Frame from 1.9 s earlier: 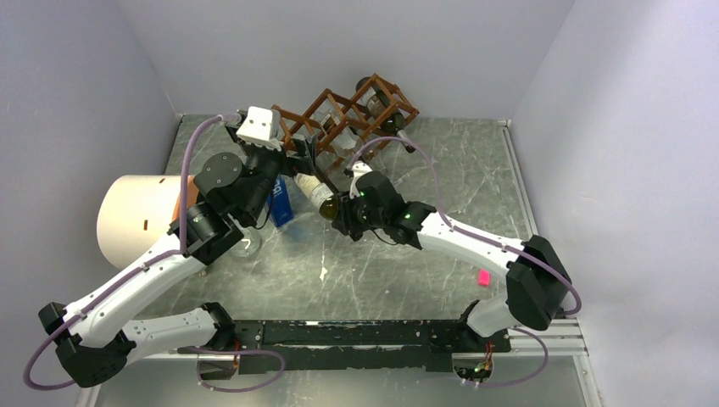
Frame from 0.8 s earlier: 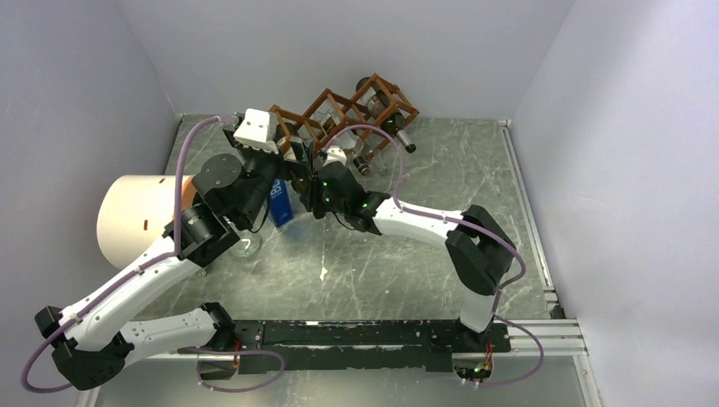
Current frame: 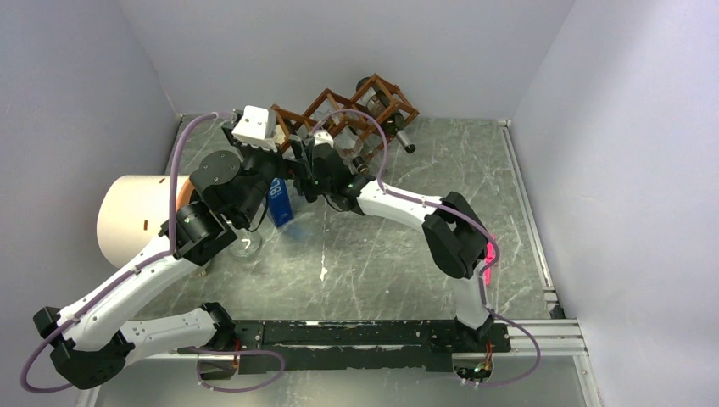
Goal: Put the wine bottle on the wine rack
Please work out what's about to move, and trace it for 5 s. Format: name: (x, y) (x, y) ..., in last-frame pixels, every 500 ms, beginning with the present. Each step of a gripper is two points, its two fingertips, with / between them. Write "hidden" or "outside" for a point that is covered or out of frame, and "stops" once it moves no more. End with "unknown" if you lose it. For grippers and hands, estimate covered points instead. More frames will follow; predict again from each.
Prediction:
blue square bottle: (274, 193) (274, 193) (274, 193) (274, 193) (274, 193) (274, 193) (299, 213) (324, 225) (346, 220) (357, 212) (353, 207)
robot's left gripper: (271, 129)/(312, 138) (269, 127)/(311, 136) (260, 125)/(303, 133) (220, 118)/(267, 122) (205, 124)/(252, 125) (205, 128)/(251, 128) (221, 150)/(263, 152) (267, 189)/(301, 202) (291, 203)/(319, 221) (317, 207)/(340, 228) (335, 207)/(356, 232)
robot's right gripper: (296, 183)/(305, 181) (284, 173)/(306, 169) (293, 161)/(316, 157) (267, 177)/(291, 162) (253, 178)/(278, 163) (257, 180)/(276, 167) (282, 207)/(299, 191) (315, 212)/(334, 197) (339, 207)/(360, 197) (351, 192)/(372, 185) (353, 185)/(372, 178)

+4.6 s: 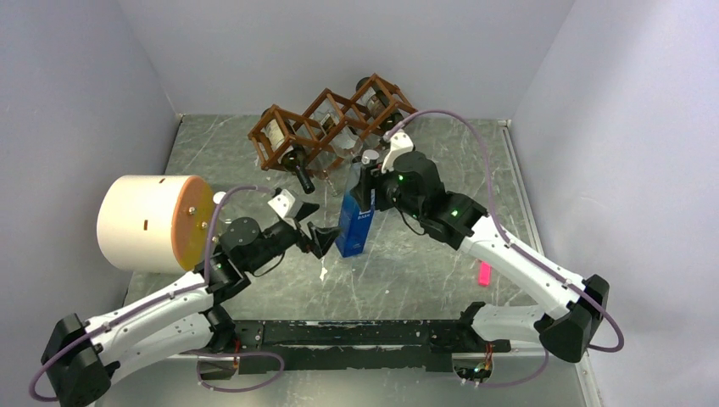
blue square bottle: (357, 210) (352, 207) (355, 201) (367, 199) (361, 196) (357, 189) (356, 188) (358, 185) (367, 178) (383, 165) (379, 143)
robot's left gripper: (319, 205)/(342, 227) (336, 206)/(357, 231) (349, 200)/(363, 221) (347, 194)/(357, 216) (347, 174)/(353, 196) (352, 168)/(353, 185) (355, 169)/(355, 185) (357, 167)/(357, 184) (357, 166)/(356, 185) (345, 145)/(355, 176) (307, 106)/(343, 128)
robot's right gripper: (353, 190)/(374, 184) (352, 184)/(371, 178) (356, 183)/(375, 177) (382, 173)/(408, 164) (383, 186)/(412, 172) (369, 205)/(396, 189) (372, 215)/(398, 198) (373, 217)/(395, 201) (374, 216)/(392, 203) (389, 197)/(411, 188) (382, 178)/(405, 173)

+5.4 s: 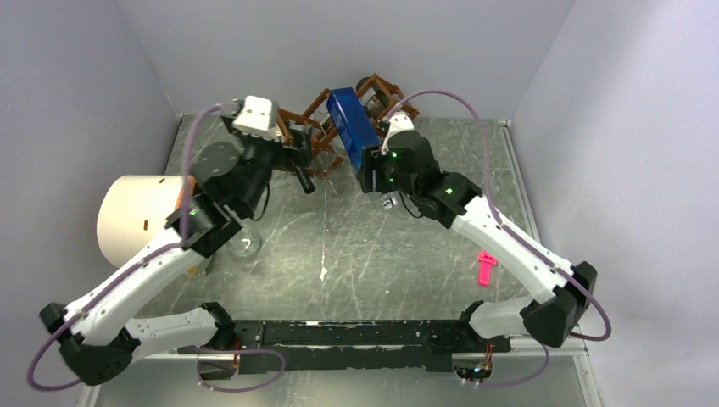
blue square bottle: (359, 141) (327, 121) (311, 116) (310, 120) stops
clear round glass bottle: (237, 228) (237, 228) (237, 228) (237, 228) (237, 228) (237, 228) (237, 228) (237, 228) (247, 232) (259, 236) (282, 238)
robot's left gripper: (267, 115)/(310, 124) (238, 124)/(281, 128) (236, 140)/(278, 143) (244, 145)/(286, 150) (245, 145)/(286, 151) (224, 142)/(267, 146) (186, 145)/(229, 143) (183, 147)/(227, 146) (179, 147)/(223, 145) (204, 145)/(247, 144) (254, 160)/(294, 161)
robot's right gripper: (361, 173)/(382, 169) (326, 153)/(347, 149) (312, 143)/(331, 139) (311, 145)/(330, 142) (308, 123)/(333, 119) (304, 141)/(328, 132) (252, 192)/(272, 174) (212, 211)/(230, 191) (219, 208)/(226, 199) (257, 220)/(265, 211) (308, 248)/(316, 241)

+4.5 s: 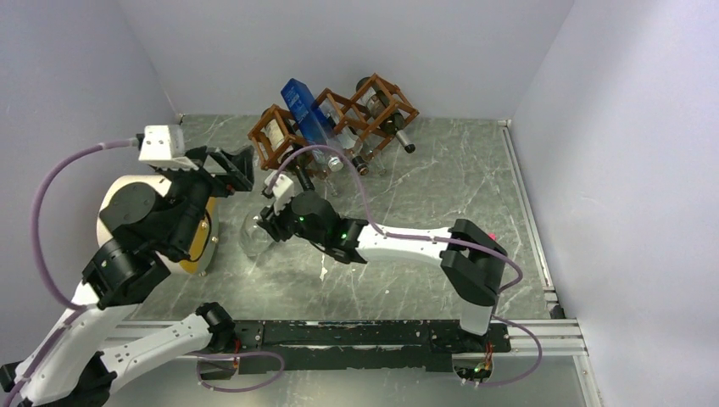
clear round glass bottle: (259, 236) (284, 238) (308, 241) (319, 244) (319, 246) (314, 249) (311, 249) (316, 247) (319, 236) (317, 197) (335, 114)
robot's left gripper: (208, 145)/(251, 144) (254, 161)/(294, 162) (275, 204)/(307, 202) (283, 230)/(313, 226) (294, 230)/(321, 228) (296, 235)/(321, 233) (296, 233)/(320, 231) (285, 222)/(311, 218) (261, 210)/(289, 202) (231, 194)/(259, 182) (226, 193)/(256, 182)
robot's right gripper: (260, 221)/(268, 212) (314, 252)/(322, 245) (350, 264)/(358, 258) (357, 282)/(364, 275) (356, 282)/(367, 271) (347, 278)/(357, 266) (344, 278)/(349, 271) (350, 279)/(355, 271) (351, 276)/(356, 268) (340, 237)/(347, 229) (344, 147)/(354, 142)

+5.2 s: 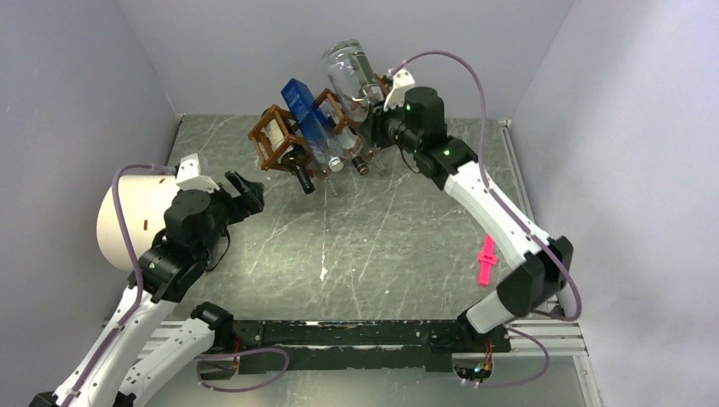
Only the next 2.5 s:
clear round glass bottle: (355, 84) (364, 86) (363, 93) stops
robot's left gripper: (230, 194)/(260, 184) (243, 192)/(276, 187) (249, 193)/(283, 187) (249, 191)/(282, 183) (251, 189)/(285, 184) (246, 183)/(281, 181)
robot's right gripper: (359, 127)/(369, 124) (366, 117)/(375, 115) (368, 128)/(376, 126) (366, 123)/(380, 119) (365, 114)/(385, 109) (394, 135)/(420, 133)

